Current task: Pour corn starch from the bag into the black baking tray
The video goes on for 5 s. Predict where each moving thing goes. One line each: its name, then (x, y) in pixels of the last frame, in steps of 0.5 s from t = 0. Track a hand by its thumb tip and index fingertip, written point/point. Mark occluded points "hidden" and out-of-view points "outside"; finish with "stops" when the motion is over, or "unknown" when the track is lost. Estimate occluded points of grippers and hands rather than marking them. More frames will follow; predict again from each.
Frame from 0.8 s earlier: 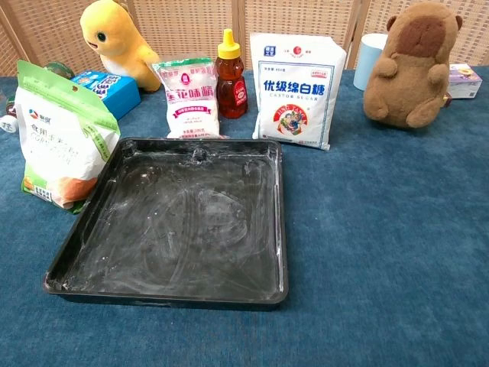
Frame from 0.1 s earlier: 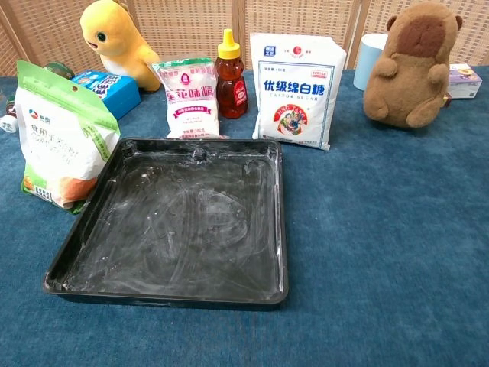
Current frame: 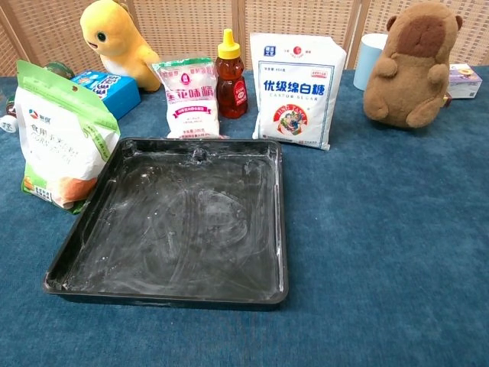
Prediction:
green and white corn starch bag: (65, 138) (65, 138) (65, 138) (66, 138) (57, 134) (44, 119) (34, 98) (44, 106) (60, 117) (80, 125) (92, 131)
left five-fingered robot hand: outside outside (22, 184)/(19, 103) (45, 194)/(40, 131) (53, 189)/(49, 149) (46, 171)/(44, 140) (21, 140)/(34, 109) (11, 102)/(39, 81) (25, 75)/(53, 70) (50, 70)/(73, 66) (68, 76)/(89, 70)

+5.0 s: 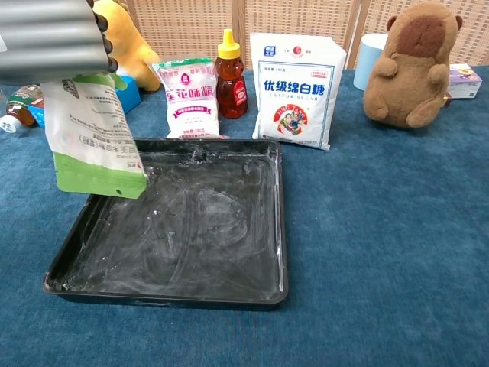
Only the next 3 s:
green and white corn starch bag: (92, 131) (92, 135) (74, 118) (53, 102) (41, 104) (53, 131) (50, 133)
left five-fingered robot hand: (68, 76)/(89, 70) (67, 80)/(89, 73) (37, 94)/(65, 77) (33, 126)/(49, 99) (43, 153)/(42, 122) (56, 190)/(50, 155) outside

